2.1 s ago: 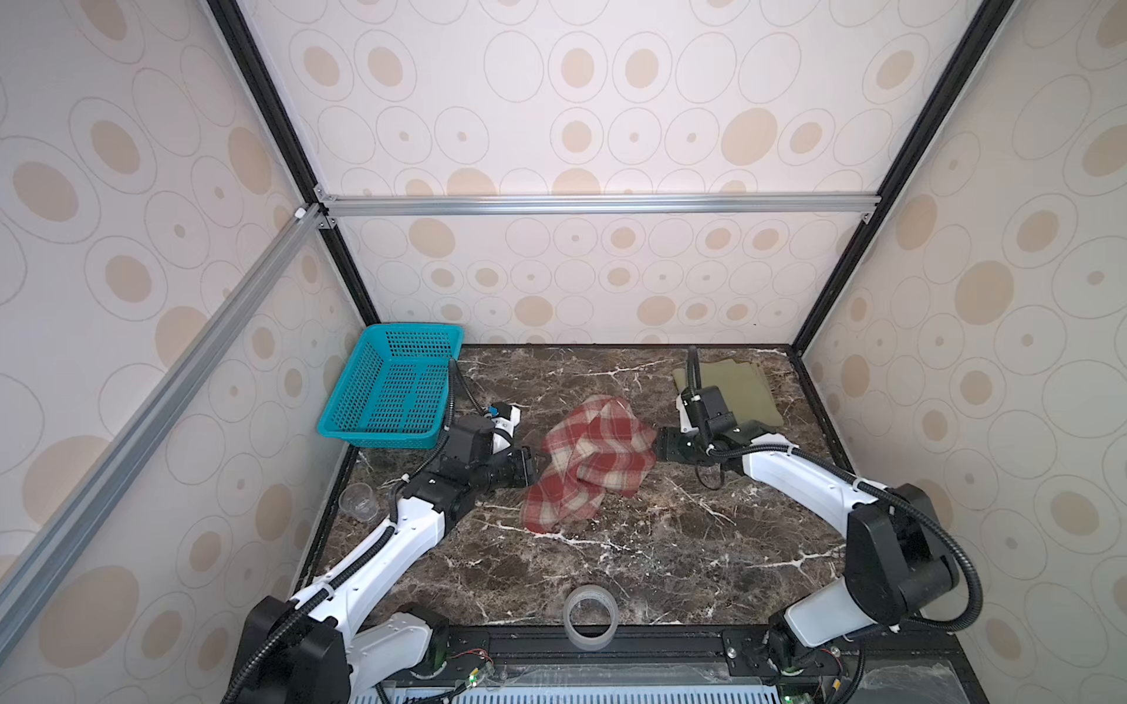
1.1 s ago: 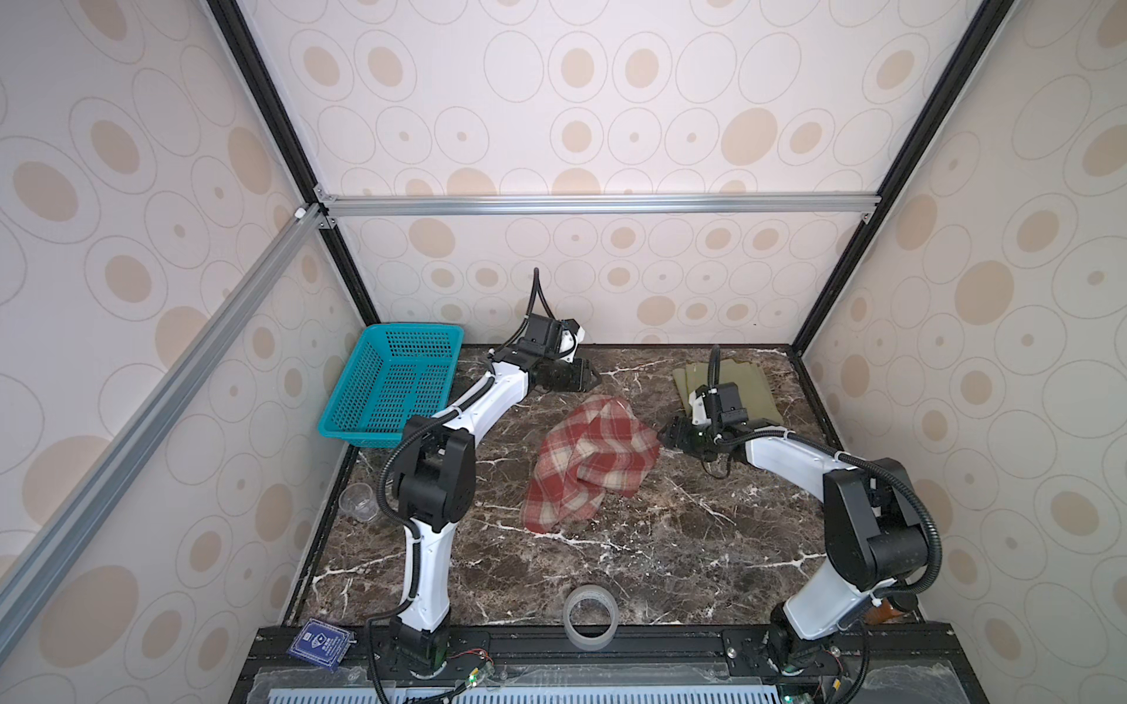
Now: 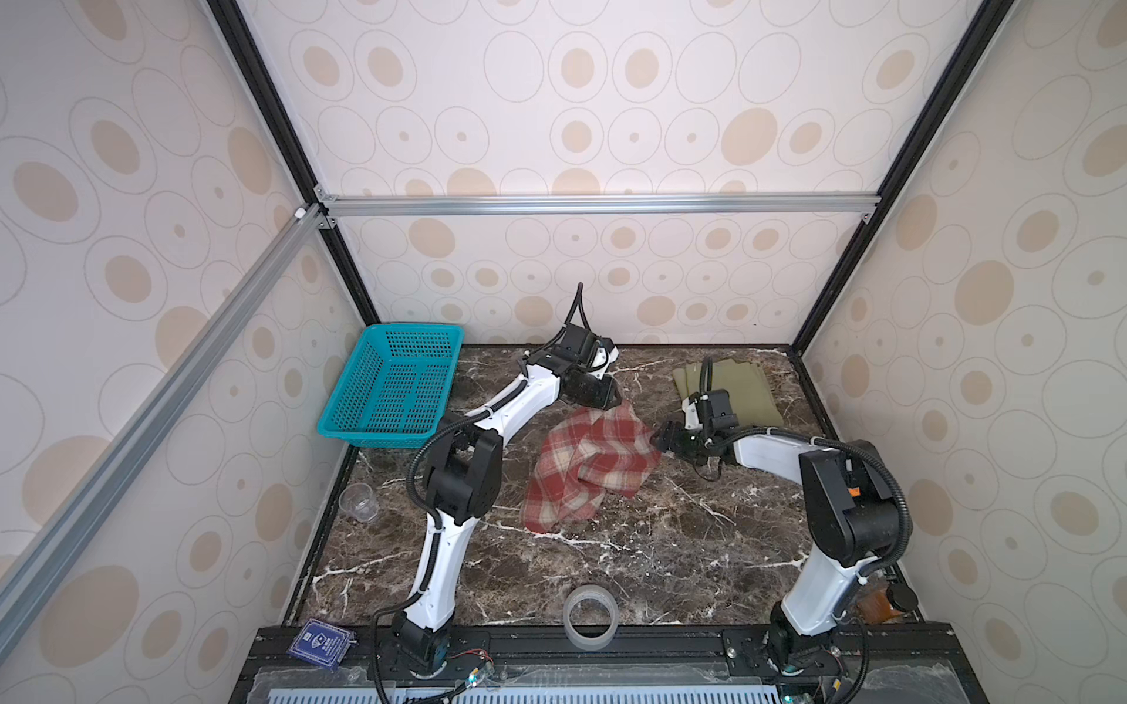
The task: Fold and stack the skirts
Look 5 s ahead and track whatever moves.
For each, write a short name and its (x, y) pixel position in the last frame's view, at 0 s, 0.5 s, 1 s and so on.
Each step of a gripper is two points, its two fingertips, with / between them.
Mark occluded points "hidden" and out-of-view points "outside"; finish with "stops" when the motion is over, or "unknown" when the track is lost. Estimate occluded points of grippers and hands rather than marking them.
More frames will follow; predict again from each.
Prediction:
red plaid skirt: (588, 459) (588, 459) (588, 396) (586, 389) (580, 445) (577, 448) stops
robot's left gripper: (611, 400)/(622, 402) (616, 404)/(617, 404) (601, 329)/(603, 329) (568, 317)/(569, 318) (520, 470)/(537, 471) (524, 470)/(543, 469) (531, 504)/(549, 504) (524, 511)/(541, 509) (521, 478)/(540, 474) (505, 446)/(523, 440) (511, 445)/(528, 439)
robot's right gripper: (651, 440)/(674, 450) (651, 441)/(656, 444) (651, 369)/(652, 370) (653, 351)/(654, 351) (648, 492)/(668, 492) (601, 441)/(624, 439) (598, 490)/(610, 488) (575, 470)/(601, 464) (573, 466)/(600, 456) (603, 494)/(629, 491) (616, 496)/(617, 496)

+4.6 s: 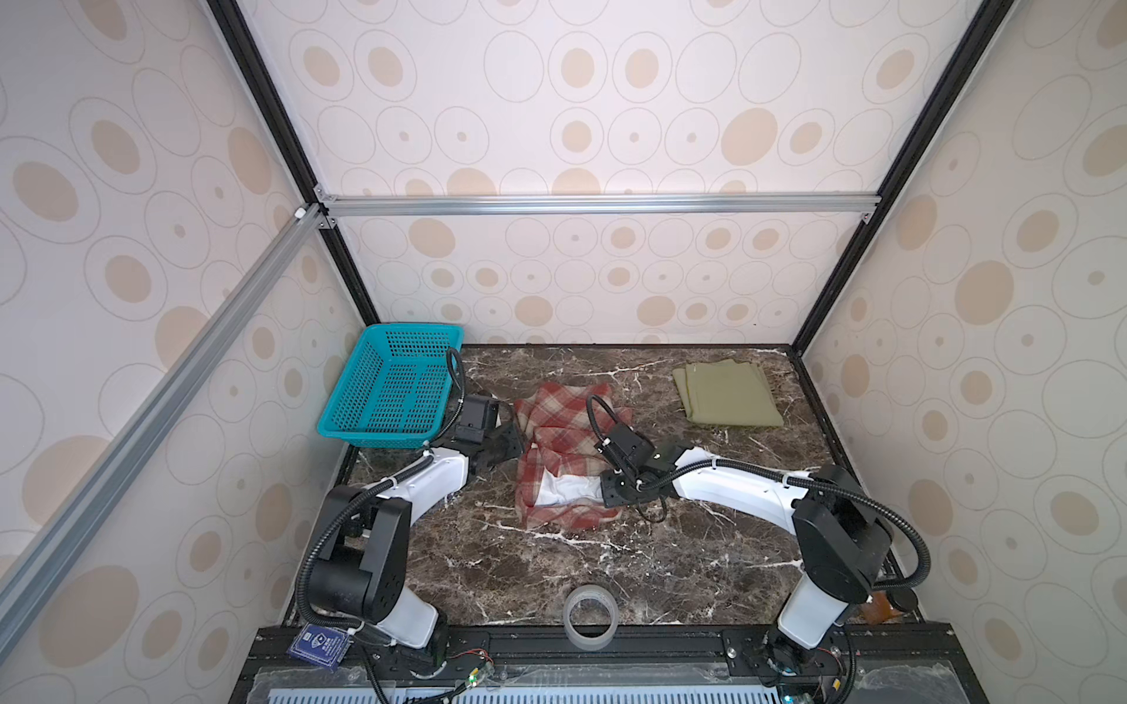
red plaid skirt: (572, 452) (578, 454) (583, 456) (585, 456) (588, 452) (590, 424) (592, 384) (590, 385) (590, 403) (590, 421) (590, 438)
robot's left gripper: (507, 444)/(524, 438) (514, 445)/(531, 440) (535, 443)/(550, 439) (541, 447)/(553, 445) (545, 437)/(547, 437) (511, 366)/(513, 365) (485, 321)/(487, 321) (492, 289)/(494, 289) (490, 259)/(492, 259) (499, 459)/(505, 457) (475, 463)/(492, 456)
robot's right gripper: (604, 494)/(625, 492) (621, 494)/(622, 494) (640, 490)/(641, 489) (642, 487)/(644, 486) (651, 480)/(652, 480) (673, 414)/(674, 414) (695, 351)/(696, 351) (696, 313)/(697, 313) (686, 277)/(687, 277) (669, 465)/(678, 465) (671, 461)/(695, 465)

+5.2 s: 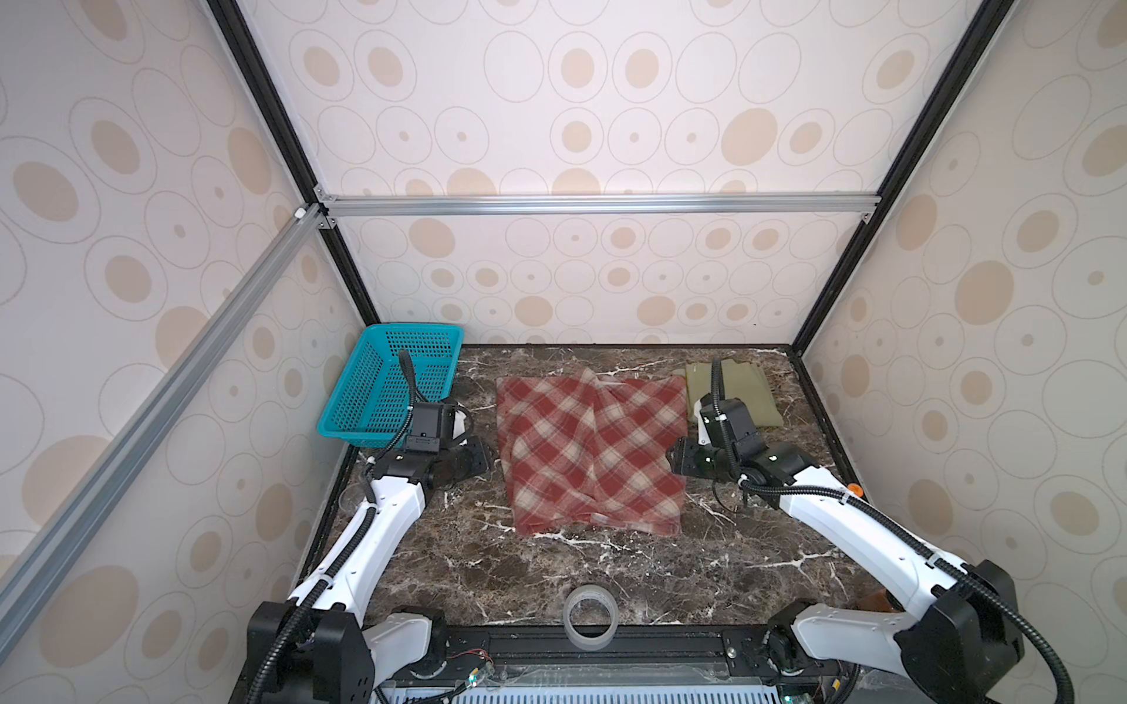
red plaid skirt: (592, 452) (592, 452) (592, 452) (592, 452) (593, 426) (594, 416) (594, 414) (596, 390) (596, 384) (586, 357) (579, 373)
robot's left gripper: (476, 459)/(494, 453) (502, 509)/(520, 503) (506, 534)/(523, 528) (510, 532)/(523, 527) (516, 527)/(519, 526) (492, 360)/(494, 359) (504, 436)/(506, 434) (499, 357)/(501, 356) (482, 310)/(484, 309) (490, 287)/(492, 285) (491, 391)/(493, 389)
robot's right gripper: (668, 453)/(692, 457) (669, 498)/(692, 504) (669, 519)/(686, 525) (666, 524)/(682, 530) (667, 527)/(668, 528) (686, 376)/(687, 376) (689, 448)/(690, 449) (699, 384)/(700, 385) (722, 348)/(723, 348) (684, 304)/(685, 305) (674, 405)/(675, 405)

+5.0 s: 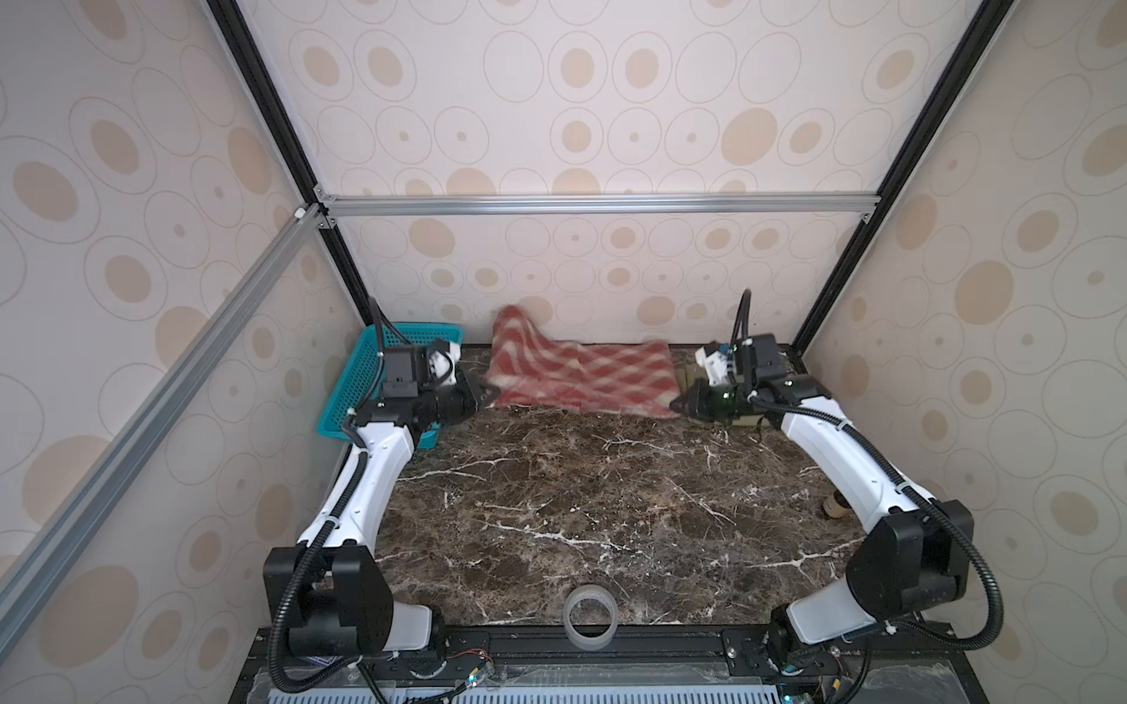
red plaid skirt: (579, 373) (575, 438) (574, 451) (574, 451) (572, 450) (570, 449) (568, 448) (568, 448) (567, 447) (577, 444) (586, 443)
robot's left gripper: (491, 391)/(493, 389) (484, 506)/(493, 499) (474, 483)/(487, 476) (495, 484)/(506, 478) (499, 508)/(510, 503) (511, 518)/(521, 513) (511, 504)/(521, 500) (516, 514)/(527, 510) (531, 522)/(541, 519) (559, 522)/(569, 521) (594, 526)/(602, 525)
robot's right gripper: (674, 405)/(675, 405) (666, 505)/(681, 511) (652, 489)/(661, 491) (644, 519)/(645, 519) (665, 513)/(666, 513) (671, 482)/(671, 482) (661, 492)/(662, 492) (679, 484)/(680, 485) (677, 469)/(678, 469) (671, 467)/(672, 467) (669, 490)/(670, 490)

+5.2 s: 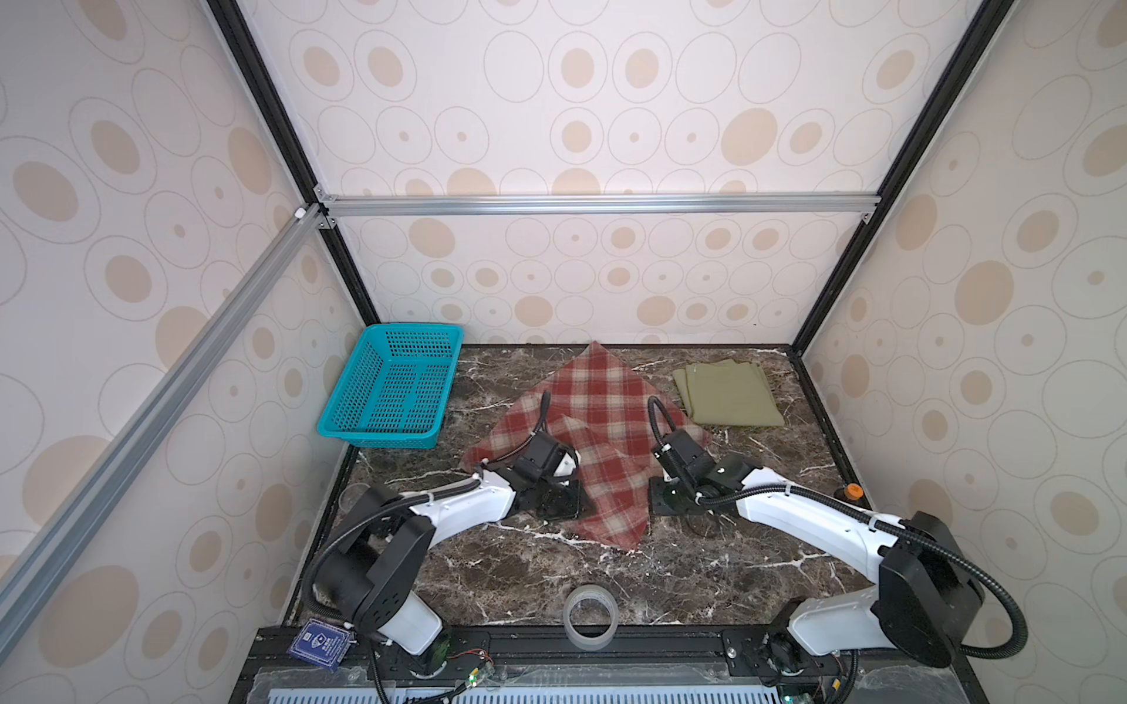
robot's left gripper: (584, 511)/(593, 510) (507, 472)/(513, 468) (479, 474)/(484, 470) (484, 449)/(489, 444) (478, 459)/(483, 455) (464, 464)/(471, 460) (456, 456)/(469, 449) (459, 466)/(473, 457) (460, 461)/(474, 452) (461, 463)/(475, 454) (464, 477)/(478, 467)
robot's right gripper: (656, 502)/(656, 502) (622, 526)/(622, 526) (621, 535)/(622, 535) stops

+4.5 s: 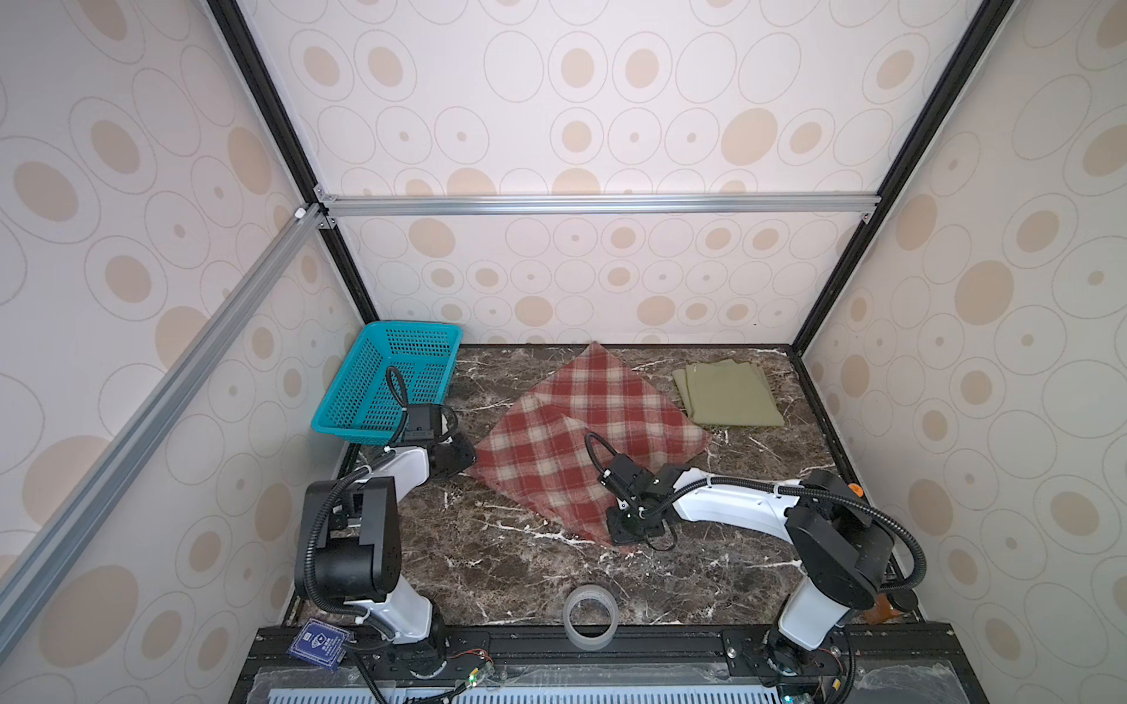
robot's left gripper: (461, 463)/(475, 454) (464, 477)/(478, 467) (465, 473)/(473, 467) (466, 467)/(468, 466) (466, 470)/(467, 469) (466, 470)/(467, 470) (466, 468)/(467, 467) (466, 467)/(467, 466) (462, 458)/(463, 457) (454, 438)/(455, 437) (432, 430)/(433, 429)
robot's right gripper: (620, 538)/(620, 538) (619, 538)/(620, 538) (619, 538)/(620, 538) (619, 538)/(620, 538) (613, 541)/(629, 534) (604, 552)/(620, 538) (613, 557)/(624, 545) (620, 552)/(620, 551) (621, 541)/(622, 540) (616, 546)/(616, 545) (595, 549)/(595, 548)

